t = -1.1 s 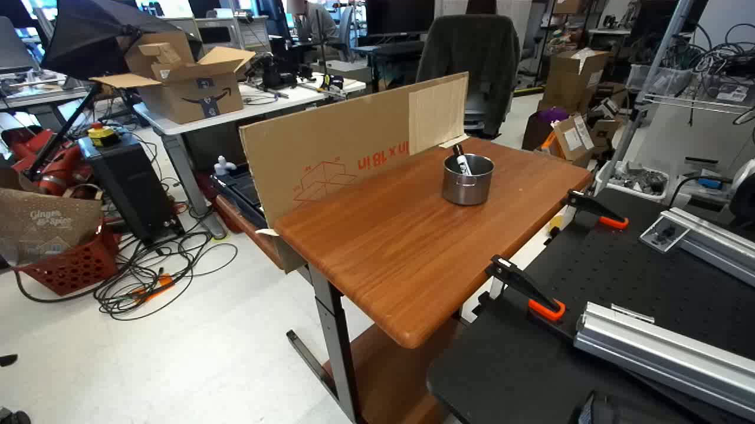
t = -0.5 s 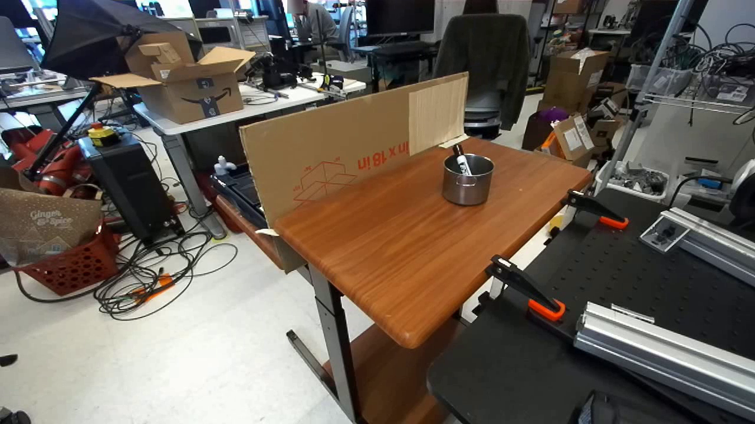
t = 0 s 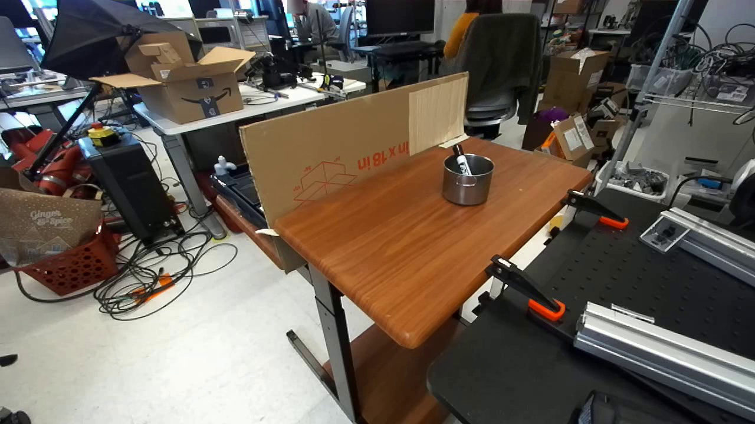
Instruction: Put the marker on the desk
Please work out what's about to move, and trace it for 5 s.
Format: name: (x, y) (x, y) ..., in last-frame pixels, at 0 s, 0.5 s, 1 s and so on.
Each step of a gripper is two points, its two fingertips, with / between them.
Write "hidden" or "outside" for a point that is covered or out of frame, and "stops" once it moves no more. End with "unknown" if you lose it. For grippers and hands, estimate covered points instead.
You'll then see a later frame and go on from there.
black and white Expo marker: (466, 170) (466, 170) (466, 170) (466, 170) (466, 170) (466, 170) (466, 170) (465, 170) (464, 168) (461, 150) (450, 139)
gripper: outside outside outside/(555, 8) (520, 57)/(489, 62) (503, 97)/(466, 104) (493, 119)/(455, 126) (483, 138)/(447, 146) (465, 152)/(452, 156) (460, 153)/(452, 155) (455, 134)/(447, 136) (444, 105)/(435, 106)

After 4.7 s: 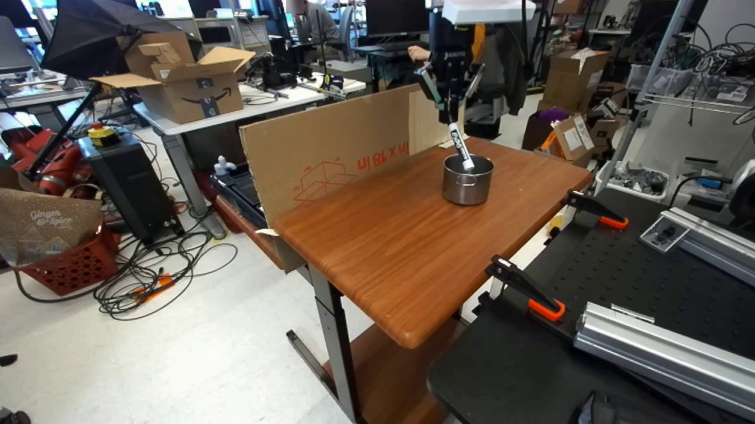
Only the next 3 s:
black and white Expo marker: (459, 140) (446, 138) (437, 165) (428, 195) (420, 221) (414, 223) (408, 225)
gripper: (453, 122)/(445, 123) (438, 113)/(430, 115) (430, 163)/(422, 166) (422, 199)/(415, 204) (402, 203)/(395, 208) (389, 212)/(381, 218) (392, 199)/(367, 218)

